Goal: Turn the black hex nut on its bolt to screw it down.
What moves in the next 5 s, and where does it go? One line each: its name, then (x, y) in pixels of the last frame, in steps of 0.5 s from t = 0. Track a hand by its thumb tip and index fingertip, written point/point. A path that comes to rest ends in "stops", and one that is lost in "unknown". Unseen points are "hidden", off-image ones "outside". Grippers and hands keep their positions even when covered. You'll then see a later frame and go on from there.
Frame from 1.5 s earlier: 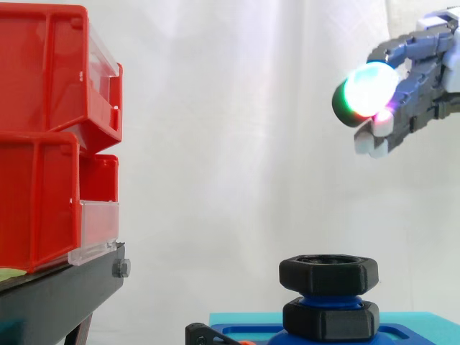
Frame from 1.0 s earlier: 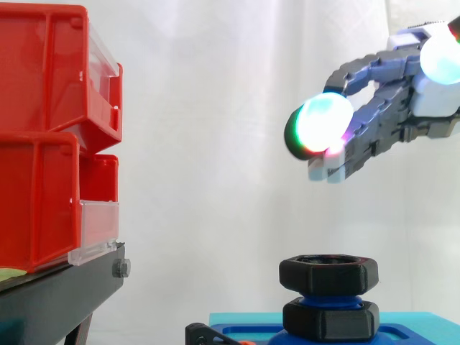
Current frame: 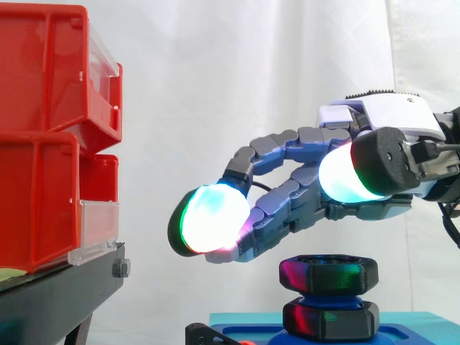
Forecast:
five-fingered robot hand: (323, 175)/(193, 245) (322, 182)/(207, 260) (321, 189)/(220, 275) (321, 184)/(257, 300) (317, 200)/(260, 298) (313, 208)/(271, 292) (303, 195)/(265, 279) (283, 160)/(225, 261) (283, 157)/(237, 270) (294, 184)/(259, 290) (301, 193)/(268, 290)

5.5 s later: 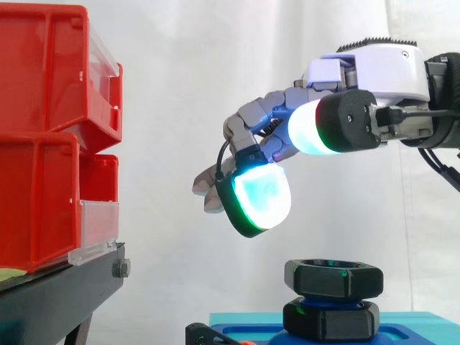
five-fingered robot hand: (291, 128)/(267, 226) (297, 152)/(242, 268) (307, 166)/(237, 295) (326, 193)/(288, 315) (333, 204)/(290, 310) (329, 199)/(271, 292) (327, 192)/(284, 279) (311, 146)/(263, 246) (304, 120)/(232, 246) (299, 164)/(224, 290) (290, 166)/(250, 283)

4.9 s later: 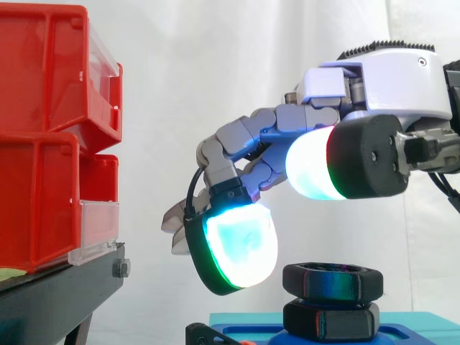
five-fingered robot hand: (290, 164)/(249, 283) (290, 176)/(257, 285) (297, 196)/(267, 290) (319, 231)/(289, 305) (298, 169)/(248, 249) (302, 178)/(255, 275) (305, 187)/(262, 300) (308, 206)/(266, 298) (301, 197)/(259, 280) (278, 146)/(234, 239) (287, 183)/(207, 295)

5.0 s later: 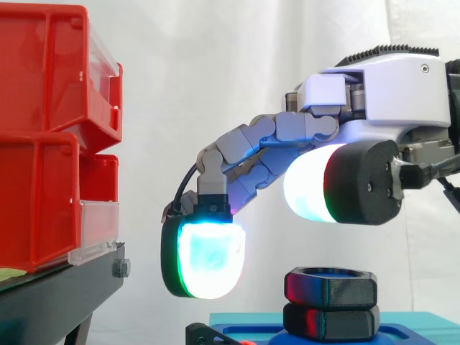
five-fingered robot hand: (287, 183)/(207, 295) (310, 211)/(239, 327) (312, 215)/(252, 313) (313, 218)/(267, 298) (310, 194)/(272, 269) (303, 165)/(238, 253) (310, 178)/(230, 281) (341, 239)/(263, 331) (355, 294)/(262, 326) (359, 305)/(262, 325) (357, 305)/(258, 326)

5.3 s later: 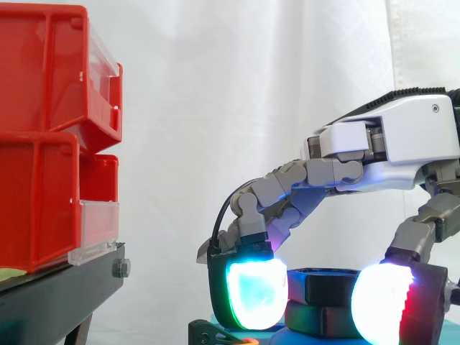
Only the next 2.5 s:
five-fingered robot hand: (356, 305)/(256, 326) (328, 205)/(231, 247) (382, 143)/(258, 207) (447, 141)/(325, 173) (459, 155)/(346, 180) (459, 172)/(357, 197)

